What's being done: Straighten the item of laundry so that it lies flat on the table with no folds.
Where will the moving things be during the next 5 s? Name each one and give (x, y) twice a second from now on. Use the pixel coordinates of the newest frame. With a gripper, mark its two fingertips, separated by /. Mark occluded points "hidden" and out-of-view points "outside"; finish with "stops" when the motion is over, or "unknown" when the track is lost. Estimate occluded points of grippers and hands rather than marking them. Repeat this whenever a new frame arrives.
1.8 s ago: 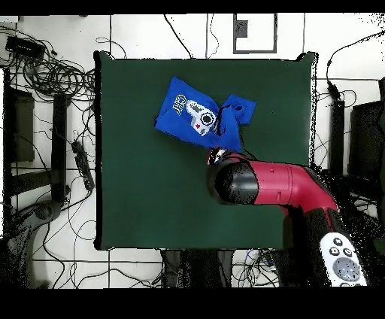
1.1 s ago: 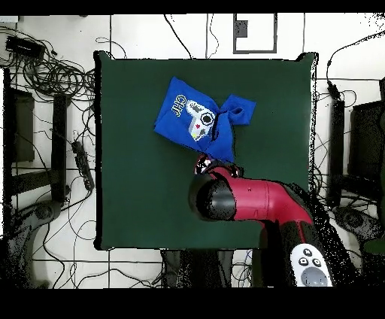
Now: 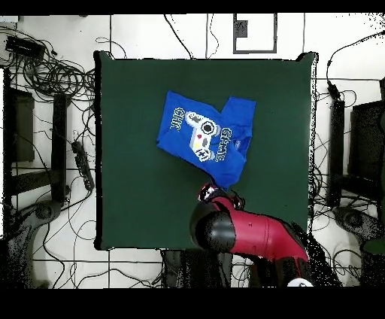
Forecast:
gripper: (222, 189)/(222, 189) (221, 192)/(221, 192) (204, 191)/(204, 191) (199, 185)/(199, 185) (205, 183)/(215, 191) (210, 183)/(220, 191) (199, 175)/(210, 183) (195, 155)/(206, 163) (191, 144)/(202, 152) (185, 141)/(196, 148) (178, 134)/(190, 140)

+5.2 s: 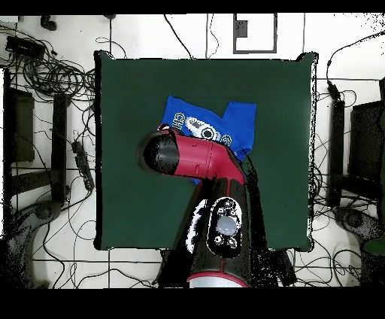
gripper: (178, 131)/(190, 138) (181, 127)/(192, 133) (189, 127)/(199, 134) (190, 127)/(200, 133) (183, 128)/(193, 134) (177, 128)/(188, 134) (177, 130)/(187, 136) (178, 136)/(187, 141) (178, 134)/(187, 140) (173, 135)/(182, 141) (163, 143)/(173, 149)

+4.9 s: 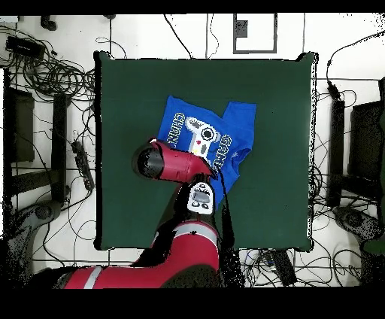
gripper: (163, 143)/(173, 149) (169, 145)/(171, 146) (169, 145)/(169, 145) (169, 144)/(169, 144) (159, 144)/(168, 150) (161, 147)/(170, 154) (168, 152)/(177, 160) (158, 156)/(166, 164) (134, 164)/(142, 173) (139, 163)/(146, 172) (152, 154)/(159, 164)

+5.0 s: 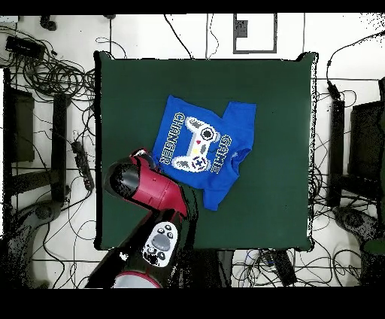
gripper: (153, 154)/(159, 164) (149, 148)/(156, 159) (149, 142)/(157, 152) (162, 128)/(170, 139) (190, 115)/(198, 126) (197, 108)/(205, 119) (192, 104)/(200, 114) (191, 103)/(200, 114) (192, 101)/(200, 111) (190, 99)/(199, 109) (185, 103)/(193, 112)

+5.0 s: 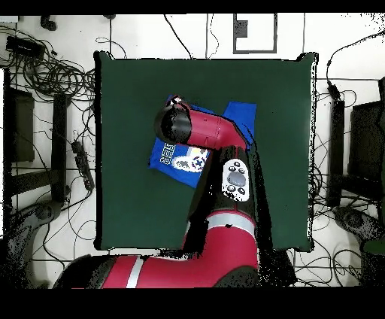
blue printed T-shirt: (204, 147) (204, 147) (204, 147) (204, 147) (204, 146) (204, 144) (204, 143) (204, 142) (204, 139) stops
gripper: (185, 102)/(193, 111) (183, 106)/(191, 115) (185, 109)/(193, 117) (185, 108)/(193, 116) (185, 106)/(193, 114) (185, 104)/(194, 112) (184, 103)/(193, 110) (184, 102)/(193, 109) (184, 97)/(193, 105) stops

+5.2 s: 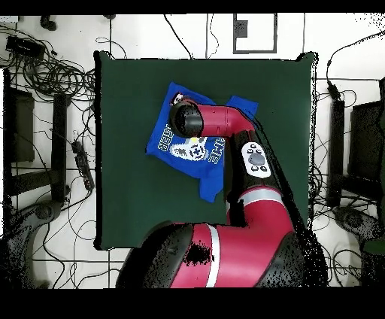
blue printed T-shirt: (204, 138) (204, 138) (204, 138) (204, 138) (204, 138) (204, 138) (204, 137) (202, 137) (195, 134) (187, 132) (184, 132)
gripper: (184, 97)/(193, 104) (180, 98)/(189, 105) (162, 102)/(172, 108) (157, 103)/(166, 109) (158, 103)/(168, 109) (157, 102)/(167, 107) (158, 100)/(167, 107) (156, 98)/(165, 106) (148, 97)/(157, 105) (136, 100)/(144, 108) (134, 104)/(142, 112)

